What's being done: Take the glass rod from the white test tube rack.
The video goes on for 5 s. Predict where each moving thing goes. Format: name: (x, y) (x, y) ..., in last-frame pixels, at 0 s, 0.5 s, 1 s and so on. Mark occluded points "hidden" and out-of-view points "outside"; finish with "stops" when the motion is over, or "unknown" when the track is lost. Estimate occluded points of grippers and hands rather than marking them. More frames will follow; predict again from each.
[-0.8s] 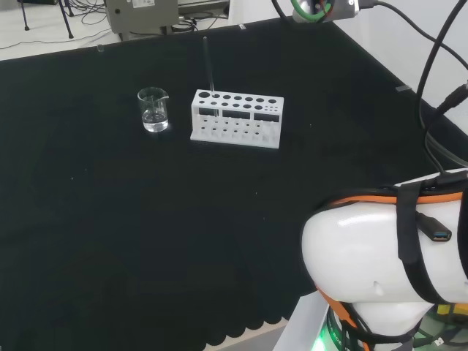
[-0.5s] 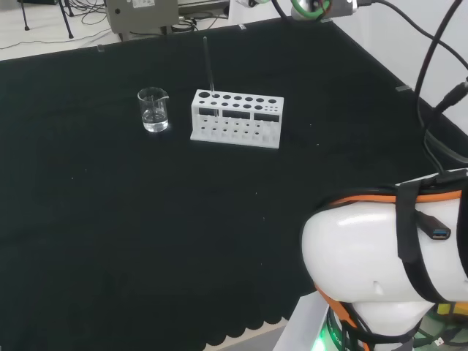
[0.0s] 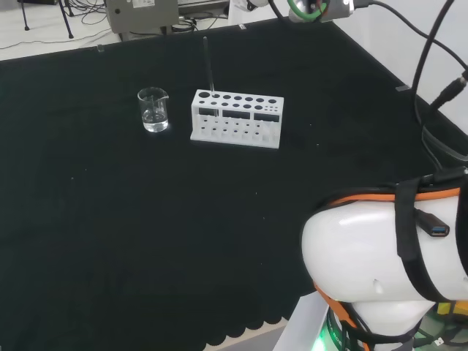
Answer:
robot's hand: outside outside outside outside outside outside outside outside outside (192, 12) (196, 24)

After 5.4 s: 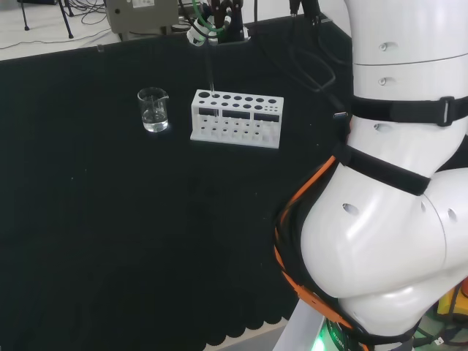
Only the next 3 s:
clear glass rod: (211, 80) (211, 80) (212, 80) (212, 71) (213, 57) (218, 45) (219, 35)
robot's hand: (201, 30) (202, 39) (201, 45) (200, 45) (201, 28) (203, 9) outside

